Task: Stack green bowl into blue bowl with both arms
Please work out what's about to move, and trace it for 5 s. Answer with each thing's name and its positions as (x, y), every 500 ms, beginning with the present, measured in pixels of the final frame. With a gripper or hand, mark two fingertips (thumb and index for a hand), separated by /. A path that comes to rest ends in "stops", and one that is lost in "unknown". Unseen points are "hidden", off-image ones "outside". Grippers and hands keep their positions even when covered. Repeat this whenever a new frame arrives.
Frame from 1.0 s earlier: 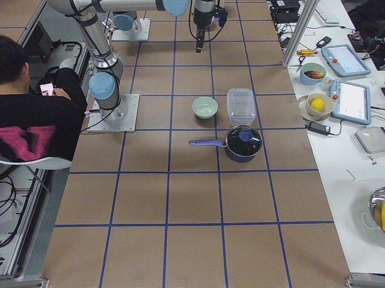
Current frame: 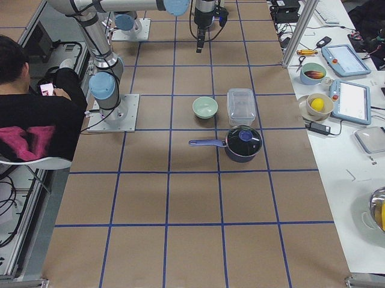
green bowl: (205, 107) (205, 107) (205, 107) (205, 107) (205, 107) (205, 107) (208, 106) (211, 92) (213, 75) (216, 57) (212, 53)
blue bowl: hidden hidden hidden (205, 23) (207, 32) (209, 40) (209, 54) (209, 59) stops
right gripper: (199, 53)/(199, 49) (207, 71)/(207, 67) (209, 95)/(209, 91) (210, 112)/(210, 107) (208, 116)/(208, 113) (206, 121)/(206, 118) (208, 118)/(208, 115) (210, 103)/(210, 101) (214, 85)/(214, 83) (217, 67)/(217, 64) (214, 62)/(214, 60)
left gripper: outside outside outside (206, 30)/(206, 27) (208, 38)/(208, 36) (210, 47)/(210, 45) (211, 60)/(211, 58) outside outside outside outside
person's right hand: (54, 90)/(56, 88) (54, 90)/(56, 88) (53, 93)/(56, 91) (53, 94)/(56, 93) (54, 95)/(57, 93) (55, 95)/(58, 94) (52, 92)/(55, 90) (49, 91)/(52, 88) (46, 91)/(49, 86) stops

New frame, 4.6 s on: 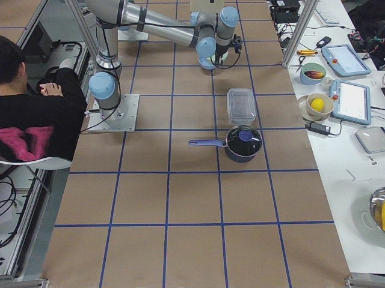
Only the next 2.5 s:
green bowl: (217, 55) (211, 53) (208, 53) (208, 55) (209, 57) (209, 58)
right gripper: (217, 64)/(217, 62) (213, 62)/(213, 60) stops
person's right hand: (42, 91)/(46, 85) (45, 91)/(49, 87) (48, 91)/(51, 88) (49, 91)/(52, 87) stops

